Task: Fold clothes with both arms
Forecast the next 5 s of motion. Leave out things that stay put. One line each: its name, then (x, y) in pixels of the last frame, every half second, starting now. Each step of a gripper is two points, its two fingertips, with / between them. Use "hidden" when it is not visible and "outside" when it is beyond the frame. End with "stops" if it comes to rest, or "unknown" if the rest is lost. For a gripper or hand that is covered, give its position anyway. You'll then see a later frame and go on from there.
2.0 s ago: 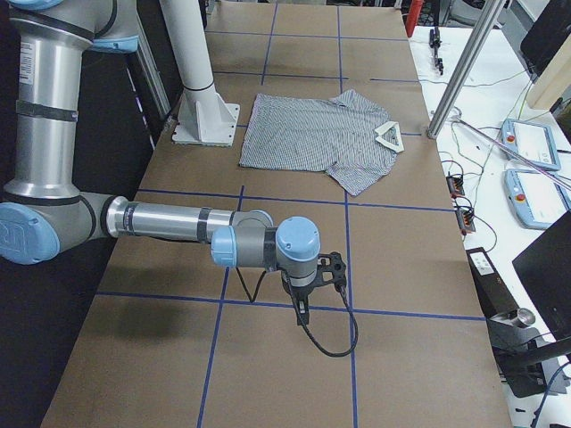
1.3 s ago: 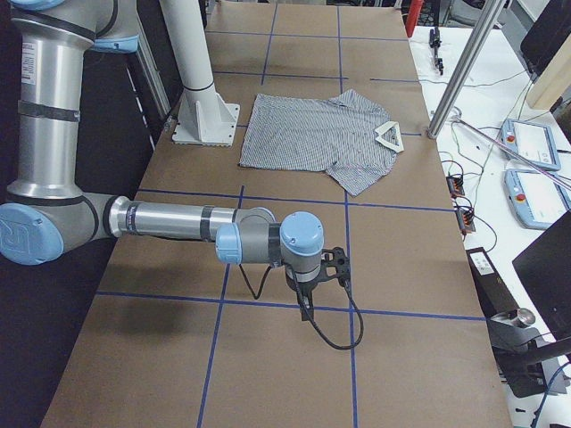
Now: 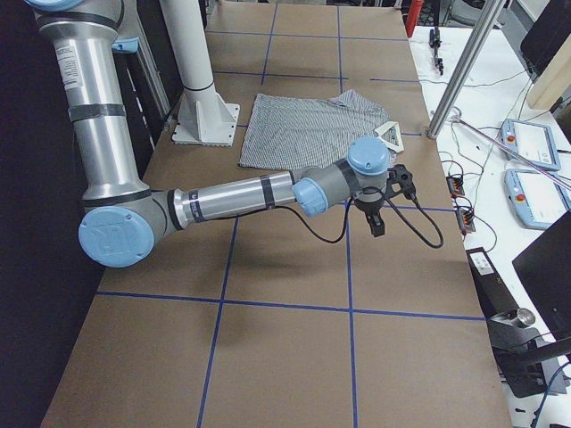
robot's left gripper: outside (355, 2)/(344, 8) stops
robot's right gripper: (363, 207)/(374, 234) (374, 173)/(377, 193) (364, 175)/(365, 186) (355, 183)/(356, 193) (355, 188)/(356, 198) (356, 190)/(357, 200) (356, 190)/(357, 199) (355, 191)/(356, 198) (356, 192)/(356, 192) (360, 176)/(360, 176) (363, 143)/(363, 143)

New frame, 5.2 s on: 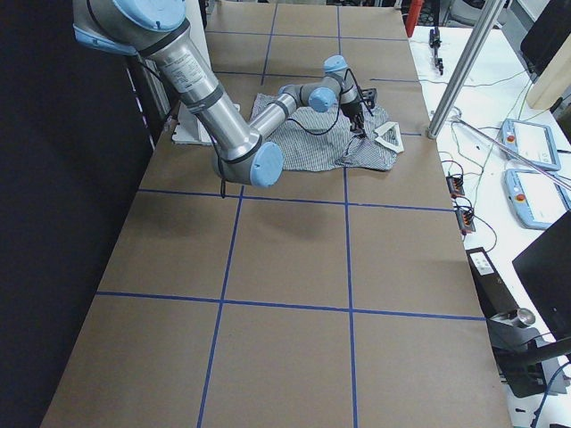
robot's left gripper: (354, 3)/(344, 9) (354, 4)/(344, 10) (354, 4)/(344, 10) (358, 15)/(350, 20) (361, 42)/(359, 46) (357, 73)/(357, 77) (353, 86)/(354, 91) (352, 89)/(352, 94) (351, 91)/(351, 95) (351, 94)/(351, 94) (357, 97)/(357, 97)
robot's right gripper: (363, 137)/(363, 138) (360, 135)/(360, 136) (364, 125)/(363, 136) (369, 132)/(373, 148) (366, 162)/(376, 182) (362, 180)/(374, 201) stops

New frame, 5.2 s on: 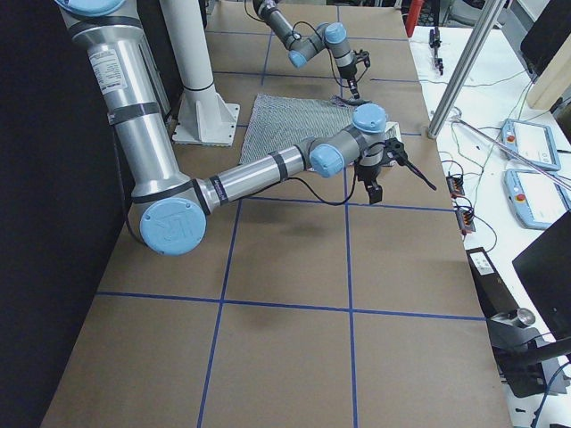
robot's left gripper: (357, 100)/(357, 100) (352, 113)/(352, 114) (348, 110)/(349, 118) (340, 96)/(338, 106) (324, 85)/(321, 93) (291, 84)/(288, 91) (271, 90)/(271, 96) (264, 93)/(263, 98) (261, 96)/(260, 98) stops
robot's right gripper: (361, 181)/(373, 202) (362, 179)/(373, 200) (360, 174)/(370, 195) (341, 148)/(345, 169) (302, 135)/(300, 153) (269, 142)/(264, 157) (259, 146)/(254, 160) stops

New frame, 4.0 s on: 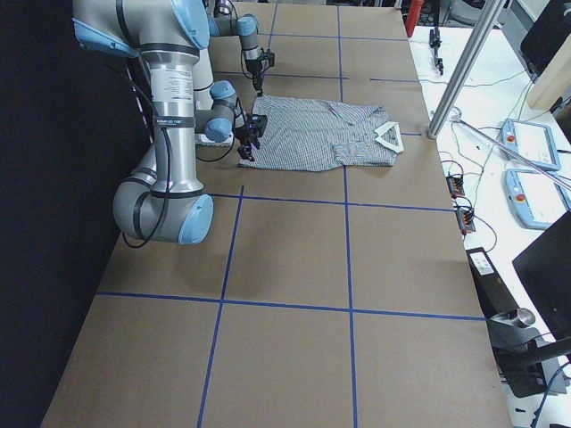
robot's left gripper: (261, 96)/(260, 98) (261, 96)/(260, 98) (260, 97)/(260, 97) (260, 97)/(260, 98) (259, 98)/(259, 98) (259, 98)/(259, 98) (259, 98)/(259, 98) (259, 98)/(259, 98) (253, 83)/(253, 83) (251, 47)/(251, 47) (289, 50)/(289, 50)
robot's right gripper: (258, 147)/(253, 161) (257, 147)/(252, 161) (255, 147)/(250, 161) (250, 154)/(246, 164) (249, 158)/(245, 166) (249, 161)/(245, 169) (248, 161)/(245, 166) (246, 161)/(246, 161) (238, 136)/(238, 136) (233, 113)/(233, 113) (262, 107)/(262, 107)

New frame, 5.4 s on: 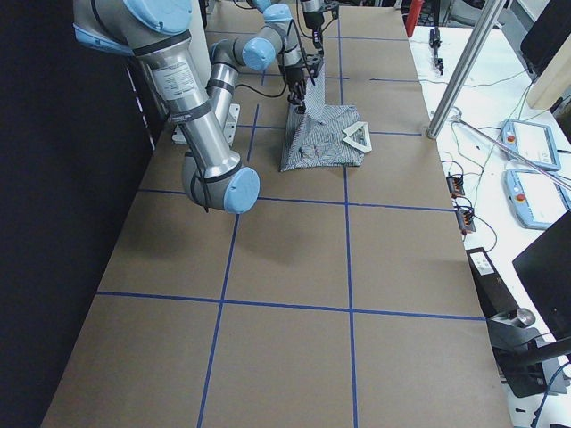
robot's left gripper: (320, 57)/(320, 57) (342, 73)/(342, 73) (349, 87)/(349, 88) (347, 94)/(347, 94) (348, 95)/(348, 95) (347, 92)/(347, 95) (338, 77)/(336, 86) (313, 82)/(311, 90) (298, 96)/(297, 99) (296, 100)/(295, 103) (296, 101)/(295, 104)
robot's right gripper: (301, 111)/(301, 111) (338, 130)/(338, 130) (356, 150)/(356, 151) (361, 159)/(361, 159) (361, 163)/(361, 164) (360, 164)/(359, 165) (360, 156)/(361, 168) (357, 155)/(360, 172) stops

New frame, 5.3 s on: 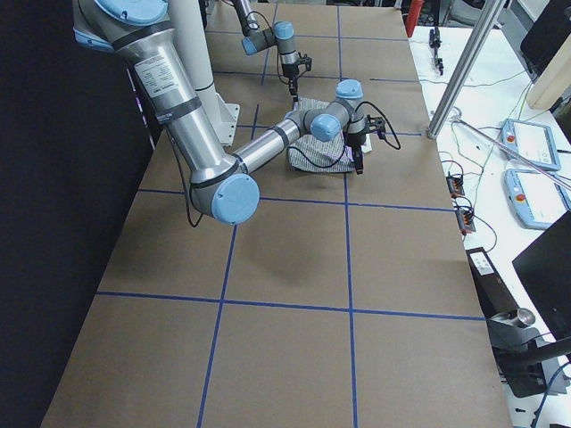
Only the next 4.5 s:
striped polo shirt: (327, 135) (332, 129) (337, 124) (343, 119) (350, 116) (357, 112) stops
robot's left gripper: (296, 102)/(296, 103) (303, 99)/(303, 99) (332, 86)/(331, 86) (366, 86)/(366, 86) (376, 78)/(376, 79) (374, 68)/(371, 76) stops
robot's right gripper: (357, 157)/(360, 173) (357, 158)/(359, 174) (357, 158)/(359, 174) (357, 158)/(359, 174) (353, 152)/(354, 169) (354, 138)/(351, 152) (361, 127)/(357, 135) (359, 129)/(356, 138) stops

